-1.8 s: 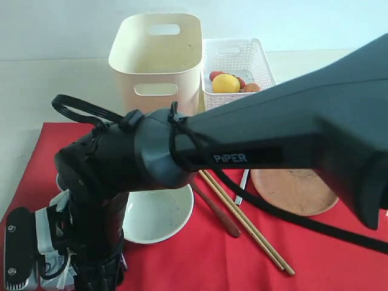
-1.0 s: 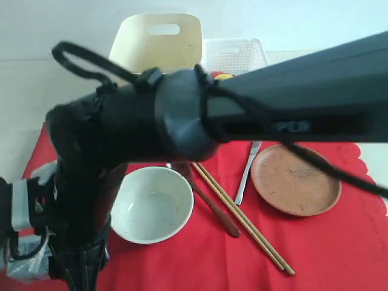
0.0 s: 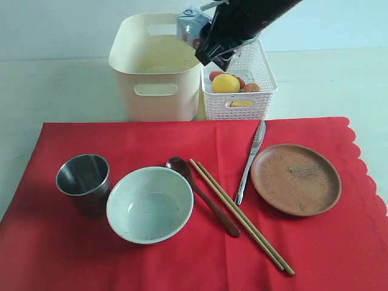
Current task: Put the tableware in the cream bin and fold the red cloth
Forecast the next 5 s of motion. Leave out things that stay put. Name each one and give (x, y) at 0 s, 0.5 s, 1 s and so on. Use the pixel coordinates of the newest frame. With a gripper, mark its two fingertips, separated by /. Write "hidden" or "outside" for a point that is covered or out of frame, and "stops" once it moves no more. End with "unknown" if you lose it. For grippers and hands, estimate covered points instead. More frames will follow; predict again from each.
small blue and white carton: (205, 35) (227, 56) (249, 77) (248, 74) (247, 74) (247, 74) (247, 74) (247, 74) (247, 74) hidden hidden
white ceramic bowl: (150, 206) (150, 206) (150, 206) (150, 206) (150, 206) (150, 206) (150, 206) (150, 206) (150, 206) (150, 206) (148, 192)
robot's right gripper: (198, 58)/(218, 38) (227, 59)/(251, 52) (224, 57)/(254, 52) (220, 53)/(256, 48) (242, 10)/(246, 10) (230, 35)/(230, 35) (179, 87)/(179, 87) (149, 109)/(149, 109) (163, 140)/(163, 140) (139, 186)/(157, 157) (157, 196)/(167, 174)

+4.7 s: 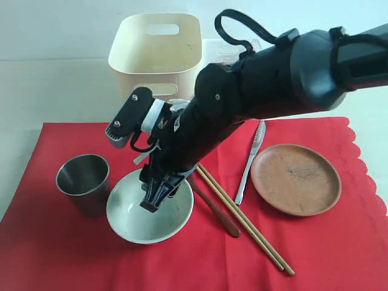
white ceramic bowl: (150, 206) (146, 183) (143, 160) (142, 115) (153, 18) (163, 49) (170, 67) hidden hidden hidden hidden
robot's right gripper: (144, 192)/(160, 162) (159, 188)/(163, 179) (159, 175)/(161, 172) (143, 62)/(145, 59) outside (175, 20)/(186, 17) (160, 24)/(195, 11) (156, 16)/(162, 12) (96, 102)/(98, 100) (56, 151)/(89, 121) (75, 183)/(102, 151)

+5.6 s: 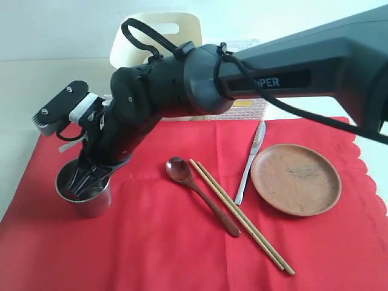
steel cup: (84, 188) (80, 133) (82, 89) (109, 86) (136, 84) (152, 82) stops
robot's right gripper: (91, 172)/(95, 168) (85, 157)/(88, 154) (97, 46)/(101, 44) (146, 3)/(149, 2) (139, 31)/(166, 20) (138, 41)/(173, 26) (171, 28)/(180, 23) (216, 57)/(216, 57) (236, 151)/(236, 151) (204, 188)/(213, 179) (199, 209)/(207, 200)

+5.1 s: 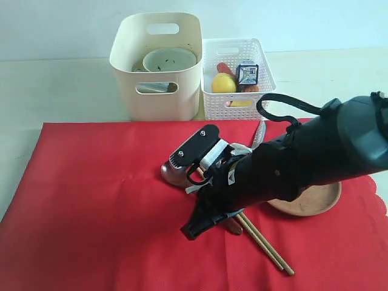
dark wooden spoon: (200, 196) (190, 157) (159, 58) (157, 42) hidden hidden (168, 73) stops
robot's right gripper: (200, 208)/(206, 201) (192, 178)/(198, 173) (159, 76)/(167, 71) (151, 36)/(158, 33) (143, 52)/(168, 44) (150, 78)/(165, 70) (201, 88)/(201, 88) (250, 105)/(251, 105) (258, 128)/(258, 128) (255, 176)/(258, 173) (223, 222)/(241, 208)

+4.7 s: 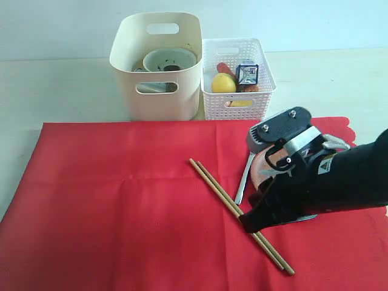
light wooden chopstick: (236, 215) (236, 215) (235, 216) (232, 209) (227, 157) (209, 69) (179, 12) (171, 15) (168, 58) (168, 69) (168, 69)
light wooden chopstick: (246, 218) (245, 218) (243, 219) (240, 212) (232, 160) (212, 72) (181, 13) (172, 15) (175, 54) (176, 64) (176, 64)
robot's right gripper: (251, 205)/(263, 197) (217, 218)/(235, 204) (217, 220)/(235, 206) (223, 216)/(229, 210) (216, 170)/(219, 167) (197, 51)/(202, 48) outside outside (150, 2)/outside (139, 2)/outside (252, 46)/(253, 46)

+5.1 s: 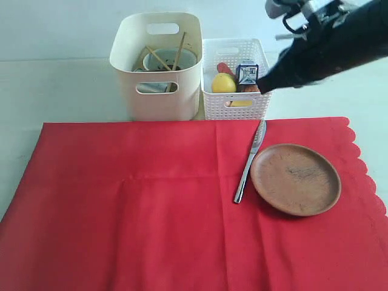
light wooden chopstick: (168, 69) (168, 69) (168, 69) (168, 69) (168, 69) (168, 69) (168, 69) (168, 65) (168, 61) (170, 58) (172, 59)
light wooden chopstick: (176, 64) (176, 64) (176, 64) (176, 64) (176, 64) (176, 64) (176, 64) (176, 64) (176, 64) (182, 61) (187, 61)
round brown wooden plate: (296, 179) (294, 179) (294, 184) (286, 180) (278, 173) (256, 129) (227, 62) (196, 65) (166, 68) (161, 72) (161, 72)
robot's right gripper: (271, 78)/(271, 78) (332, 150)/(333, 150) (319, 162)/(329, 161) (305, 171)/(327, 168) (301, 163)/(305, 162) (285, 120)/(288, 119) (263, 38)/(265, 39) (201, 1)/(203, 2) (188, 14)/(199, 18) (211, 28)/(228, 30) (261, 65)/(261, 65)

